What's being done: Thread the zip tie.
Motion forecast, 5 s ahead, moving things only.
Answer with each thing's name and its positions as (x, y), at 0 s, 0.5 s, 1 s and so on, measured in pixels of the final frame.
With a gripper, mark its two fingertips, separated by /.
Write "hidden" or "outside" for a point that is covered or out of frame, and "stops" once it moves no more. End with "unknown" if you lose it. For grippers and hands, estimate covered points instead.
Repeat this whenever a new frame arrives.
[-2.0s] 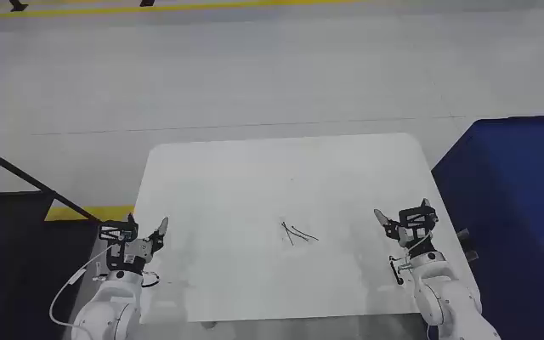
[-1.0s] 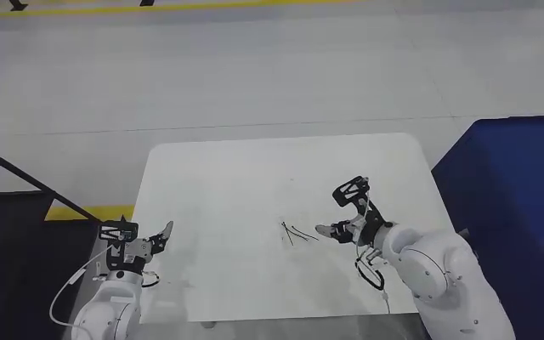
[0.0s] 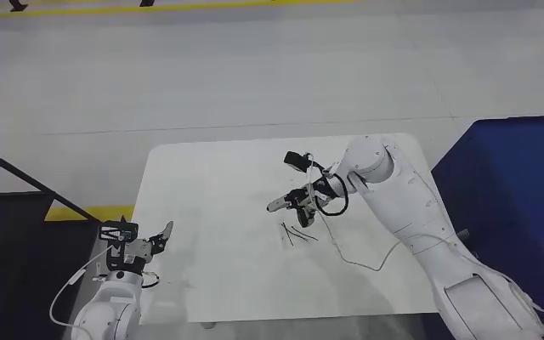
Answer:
black zip tie: (288, 234) (288, 234) (288, 234) (288, 234) (288, 235) (299, 235) (306, 235) stops
robot's right gripper: (267, 208)/(300, 221) (273, 217)/(305, 222) (283, 228)/(293, 229) (282, 233)/(291, 234) (284, 235)/(284, 235) (291, 234)/(292, 234) (299, 233)/(299, 233) stops

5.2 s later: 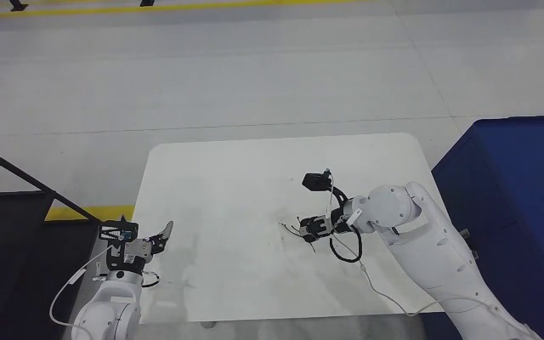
black zip tie: (306, 235) (304, 247) (298, 256) (293, 266) (298, 272) (292, 288) (284, 300) (282, 302) stops
robot's left gripper: (121, 218)/(175, 223) (121, 218)/(175, 223) (121, 218)/(175, 223) (121, 218)/(175, 223) (179, 260)/(199, 274) (204, 290)/(198, 274) (214, 301)/(206, 280) (254, 305)/(257, 282) (262, 292)/(263, 282) (261, 297)/(262, 289) (262, 295)/(263, 291)
robot's right gripper: (299, 233)/(299, 233) (297, 252)/(297, 251) (293, 255)/(293, 255) (285, 267)/(285, 267) (290, 278)/(290, 278) (281, 298)/(281, 298) (272, 309)/(272, 309) stops

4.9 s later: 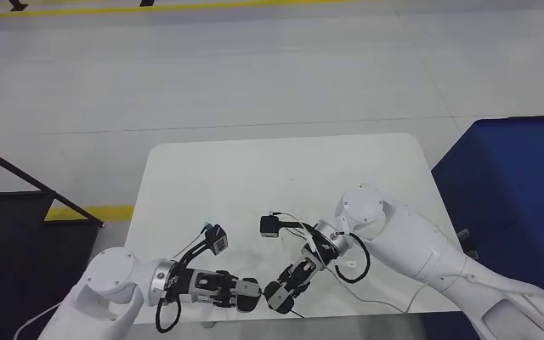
black zip tie: (280, 304) (279, 303) (278, 301) (268, 283) (253, 253) (267, 252) (273, 253) (272, 256) (272, 257) (274, 255) (275, 252)
robot's left gripper: (262, 296)/(262, 291) (265, 295)/(265, 291) (263, 288)/(263, 288) (247, 274)/(247, 274) (231, 248)/(231, 248) (245, 244)/(245, 244) (250, 251)/(249, 251) (248, 253)/(247, 252) (248, 254)/(248, 254) (250, 249)/(250, 249) (250, 249)/(250, 249)
robot's right gripper: (270, 310)/(270, 310) (270, 310)/(270, 310) (270, 310)/(270, 310) (270, 311)/(272, 305) (316, 260)/(276, 272) (307, 262)/(264, 274) (274, 258)/(266, 261) (268, 258)/(264, 260) (268, 255)/(265, 257) (269, 253)/(265, 255) (271, 252)/(265, 256)

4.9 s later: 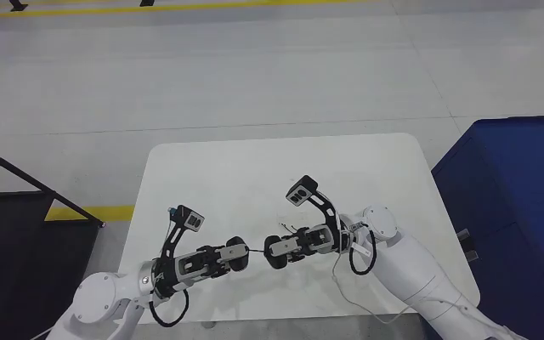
black zip tie: (275, 252) (275, 255) (279, 252) (283, 268) (288, 284) (329, 285) (337, 283) (315, 296) (292, 309) (373, 313) hidden
robot's left gripper: (250, 248)/(249, 248) (251, 251)/(250, 250) (244, 255)/(227, 251) (232, 257)/(189, 243) stops
robot's right gripper: (271, 251)/(265, 255) (268, 257)/(268, 257) (274, 255)/(274, 255) (275, 259)/(275, 259) (279, 288)/(279, 288) (320, 292)/(320, 291) (329, 290)/(329, 288) (346, 291)/(346, 289) (290, 315)/(289, 313) outside (365, 331)/(363, 331)

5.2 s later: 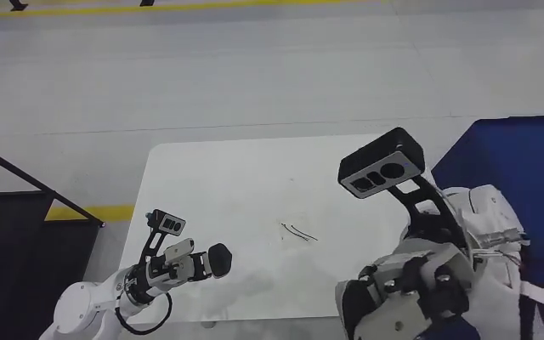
black zip tie: hidden hidden (290, 298) (335, 209) (377, 184) (384, 183) stops
robot's left gripper: (232, 257)/(189, 243) (232, 257)/(189, 243) (232, 256)/(189, 243) (232, 257)/(189, 243) (232, 256)/(189, 243) (244, 267)/(209, 256) (302, 232)/(326, 236) (301, 232)/(325, 236) (304, 194)/(336, 239) (298, 204)/(328, 251) (298, 204)/(311, 233)
robot's right gripper: outside outside/(341, 338) (293, 290)/(293, 288) (322, 208)/(322, 207) (376, 187)/(376, 187) (379, 184)/(379, 184) stops

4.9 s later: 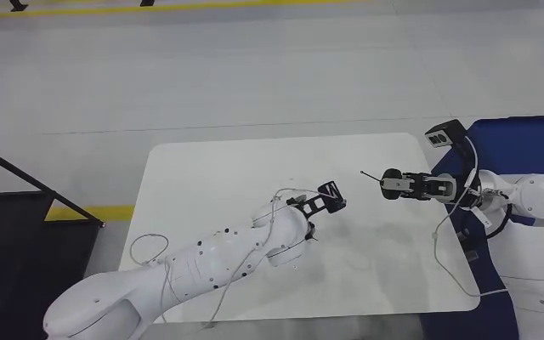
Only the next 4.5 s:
robot's left gripper: (296, 197)/(314, 233) (297, 216)/(305, 239) (306, 227)/(313, 247) (299, 228)/(306, 248) (299, 230)/(305, 247) (302, 230)/(307, 246) (303, 234)/(305, 239) (304, 234)/(307, 245) (303, 230)/(306, 241) (293, 237)/(296, 247)

